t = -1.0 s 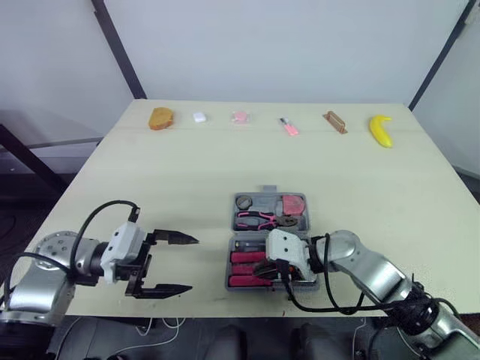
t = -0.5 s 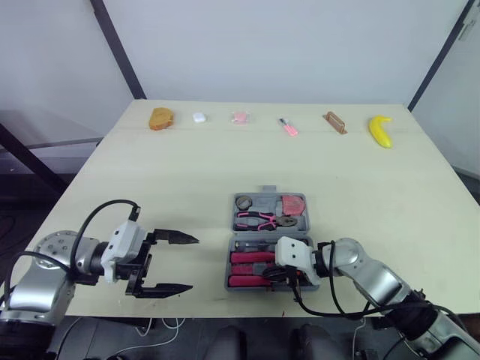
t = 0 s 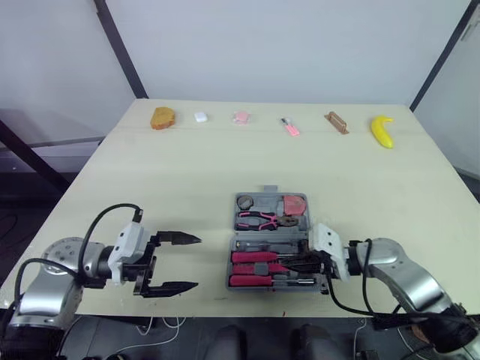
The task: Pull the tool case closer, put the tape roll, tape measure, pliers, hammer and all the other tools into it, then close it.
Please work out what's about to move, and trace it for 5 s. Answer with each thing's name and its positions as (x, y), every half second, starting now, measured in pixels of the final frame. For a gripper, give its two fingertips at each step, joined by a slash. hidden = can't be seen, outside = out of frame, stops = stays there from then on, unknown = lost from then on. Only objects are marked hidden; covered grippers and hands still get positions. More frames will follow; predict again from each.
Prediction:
grey tool case: (271, 242) (271, 242) (271, 242) (271, 242) (271, 242) (272, 243) (275, 248) (278, 258) stops
black tape roll: (244, 202) (244, 202) (244, 202) (244, 202) (244, 202) (244, 203) (246, 207) (247, 214) (247, 216) stops
pink tape measure: (293, 205) (293, 205) (293, 205) (293, 205) (293, 205) (294, 205) (296, 210) (299, 217) stops
pink and black pliers: (265, 221) (265, 221) (265, 221) (265, 221) (265, 221) (266, 222) (268, 226) (270, 235) stops
pink-handled hammer: (272, 256) (272, 256) (272, 256) (272, 256) (272, 256) (273, 257) (275, 263) (278, 274) stops
pink-handled screwdriver: (270, 281) (270, 281) (270, 281) (270, 281) (270, 281) (270, 282) (273, 289) (276, 301) (277, 304) stops
pink bit holder: (260, 268) (260, 268) (260, 268) (260, 268) (260, 268) (261, 269) (263, 276) (265, 287) stops
clear tester screwdriver: (263, 244) (263, 244) (263, 244) (263, 244) (263, 244) (263, 244) (266, 250) (268, 260) stops
left gripper: (202, 240)/(199, 283) (203, 233)/(203, 254) (206, 227)/(209, 232) (218, 231)/(221, 234) (229, 234)/(230, 237) (236, 235)/(234, 238) (239, 239)/(238, 241) (240, 248)/(239, 250) (241, 250)/(239, 253) (244, 258)/(243, 261) (250, 271)/(250, 274)
right gripper: (281, 262)/(282, 265) (300, 244)/(301, 247) (314, 231)/(315, 233) (309, 232)/(310, 234) (304, 233)/(306, 236) (304, 234)/(306, 236) (308, 239)/(309, 241) (311, 248)/(312, 251) (313, 251)/(314, 254) (309, 244)/(310, 247) (301, 232)/(303, 234)

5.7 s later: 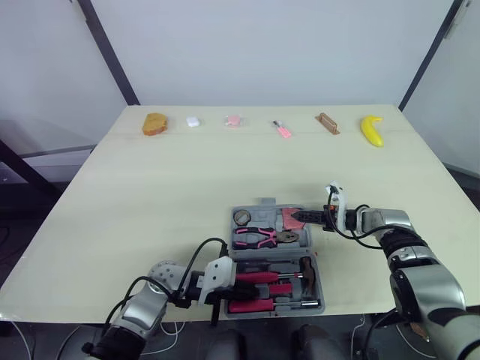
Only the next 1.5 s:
grey tool case: (274, 262) (274, 267) (274, 273) (275, 276)
left gripper: (259, 289)/(259, 293) (242, 287)/(242, 291) (225, 286)/(225, 289) (215, 285)/(215, 288)
right gripper: (291, 214)/(293, 216) (296, 225)/(295, 221) (301, 235)/(297, 226) (305, 241)/(298, 229)

